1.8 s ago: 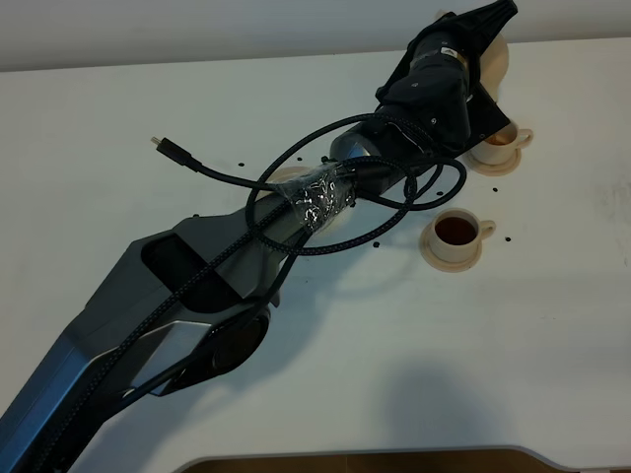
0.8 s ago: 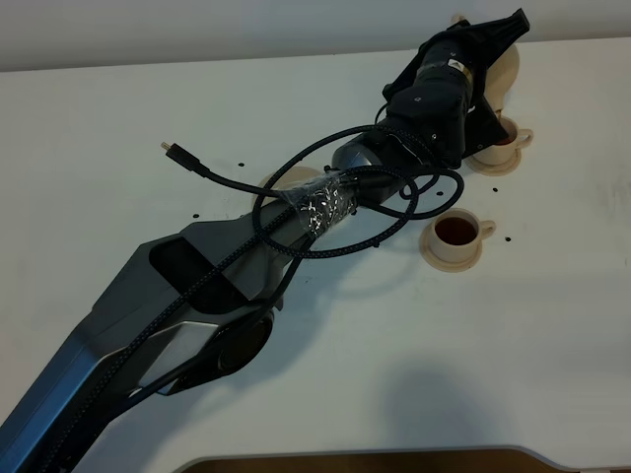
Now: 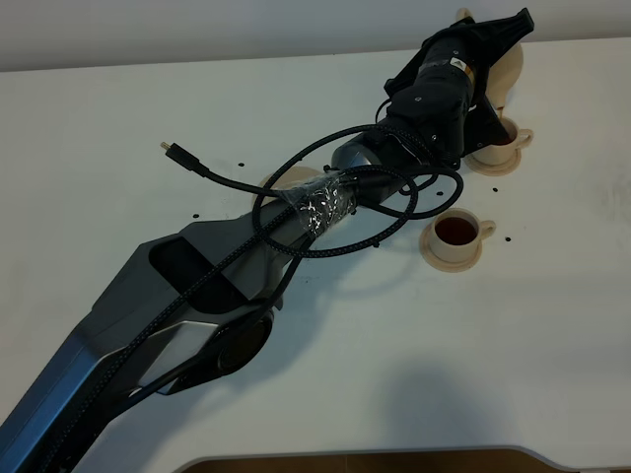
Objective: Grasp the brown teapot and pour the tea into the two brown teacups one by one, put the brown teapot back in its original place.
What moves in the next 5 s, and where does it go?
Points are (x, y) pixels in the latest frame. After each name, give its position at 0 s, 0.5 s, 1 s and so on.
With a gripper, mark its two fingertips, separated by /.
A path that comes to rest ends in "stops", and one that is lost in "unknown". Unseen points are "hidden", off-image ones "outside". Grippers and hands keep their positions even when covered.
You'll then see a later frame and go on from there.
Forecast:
brown teapot: (487, 59) (488, 58) (490, 58) (490, 57) (488, 55) (493, 55) (492, 60) (474, 62) (447, 65) (435, 111) (438, 128)
black robot gripper: (461, 36)/(474, 29) (463, 35)/(476, 27) (465, 34)/(478, 26) (465, 33)/(478, 25) (463, 31)/(476, 23) (470, 31)/(482, 24) (466, 37)/(479, 30) (443, 48)/(456, 40) (412, 65)/(424, 65) (397, 123)/(407, 132) (398, 144)/(408, 154)

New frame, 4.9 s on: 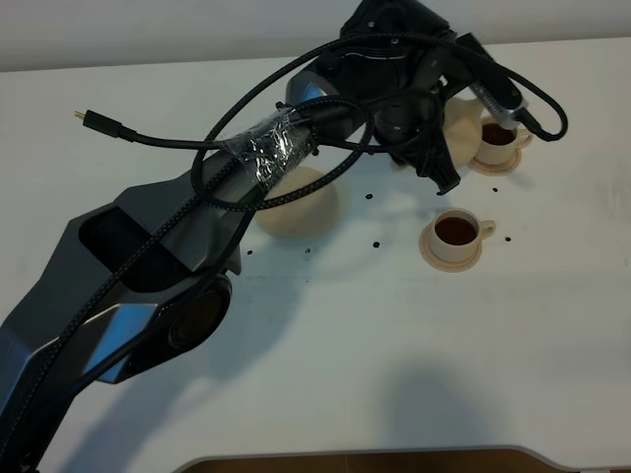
brown teapot: (444, 132) (406, 107) (368, 82) (309, 108) (248, 179) (272, 187) (285, 193) (287, 191) stops
black robot gripper: (404, 147)/(414, 158) (366, 127)/(377, 137) (329, 108)/(341, 117) (273, 137)/(286, 145) (221, 210)/(234, 216) (249, 218)/(262, 223) (264, 222)/(277, 227) (266, 220)/(278, 225) (262, 220)/(282, 226) (213, 241)/(247, 252) (123, 292)/(159, 303)

